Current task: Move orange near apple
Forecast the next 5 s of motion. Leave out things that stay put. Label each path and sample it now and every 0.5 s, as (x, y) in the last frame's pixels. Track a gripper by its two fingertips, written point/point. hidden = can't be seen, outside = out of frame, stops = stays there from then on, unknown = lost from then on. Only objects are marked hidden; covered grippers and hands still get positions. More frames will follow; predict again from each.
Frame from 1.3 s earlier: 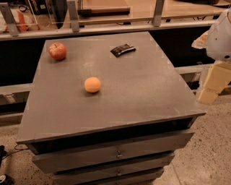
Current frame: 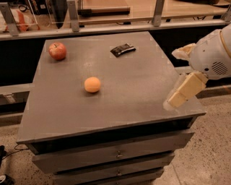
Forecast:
orange: (92, 85) (92, 85) (92, 85) (92, 85) (92, 85) (92, 85) (92, 85) (91, 82) (89, 78) (86, 72) (83, 64)
robot gripper: (166, 107)/(173, 53) (153, 107)/(160, 53) (139, 106)/(149, 54) (124, 106)/(138, 57) (109, 107)/(121, 61) (100, 105)/(112, 62) (93, 100)/(105, 61) (87, 91)/(94, 67) (84, 85)/(88, 68) (80, 78)/(84, 64) (77, 70)/(81, 57)

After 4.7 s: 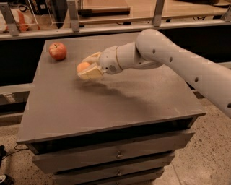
orange: (84, 69) (82, 62) (80, 57) (78, 54) (75, 54) (71, 54) (69, 56) stops
robot gripper: (79, 75)/(82, 61) (76, 68)/(80, 56) (74, 62)/(79, 51) (72, 58)/(77, 48) (68, 57)/(73, 48) (65, 58)/(71, 49) (63, 60)/(69, 50) (62, 61)/(68, 50) (64, 61)/(71, 50) (68, 68)/(84, 45) (78, 70)/(95, 43)

